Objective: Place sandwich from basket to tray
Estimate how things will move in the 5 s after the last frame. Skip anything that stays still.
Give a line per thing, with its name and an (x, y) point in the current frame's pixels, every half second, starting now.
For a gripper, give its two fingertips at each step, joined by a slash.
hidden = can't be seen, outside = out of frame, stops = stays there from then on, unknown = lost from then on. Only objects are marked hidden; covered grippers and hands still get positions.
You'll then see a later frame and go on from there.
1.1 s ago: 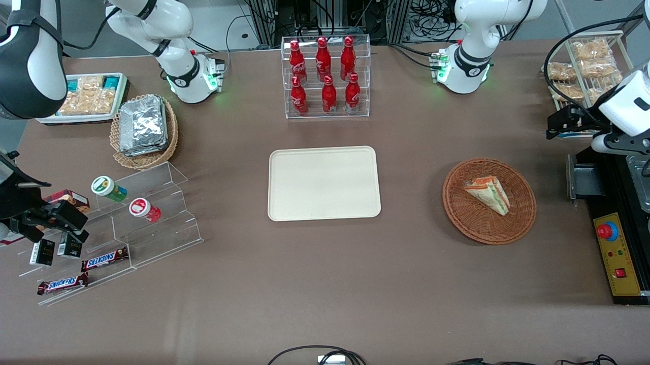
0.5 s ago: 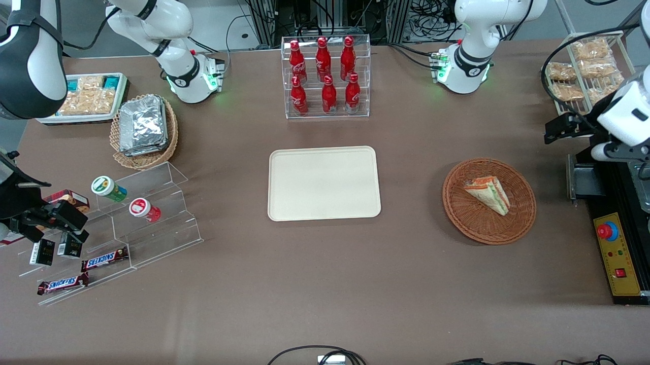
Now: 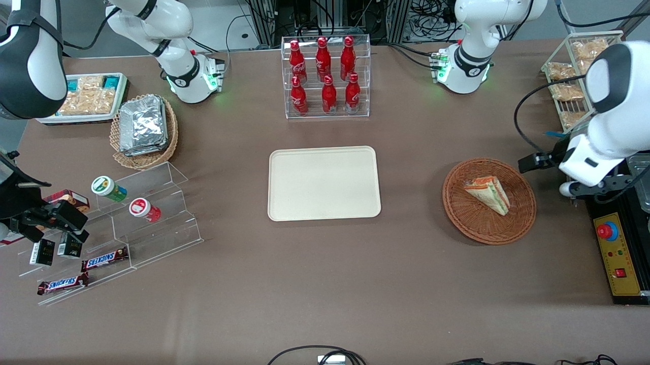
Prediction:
wrapped triangular sandwich: (490, 194) (490, 194) (490, 194) (490, 194) (490, 194) (490, 194) (490, 194) (492, 194) (500, 189) (476, 190) (429, 188)
gripper: (522, 170)/(557, 164) (508, 183)/(535, 169) (499, 189)/(521, 172) (491, 196)/(511, 178) (485, 197)/(503, 179) (480, 200)/(497, 182) (482, 196)/(491, 187) (487, 193)/(492, 188) (500, 183)/(505, 180) (474, 184)/(480, 183) (425, 176)/(432, 176)

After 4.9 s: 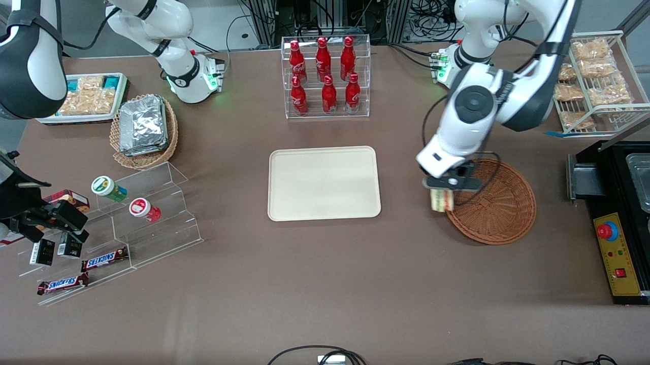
wrapped triangular sandwich: (442, 191) (387, 182) (364, 176) (359, 175) stops
gripper: (437, 178)/(444, 178) (386, 170)/(393, 171) (359, 165)/(365, 166) (355, 168)/(361, 168) (354, 168)/(360, 169) (343, 171)/(366, 172) (351, 188)/(379, 184) (397, 208)/(427, 196) (435, 214)/(465, 200) (490, 201)/(525, 189) (533, 177)/(573, 169)

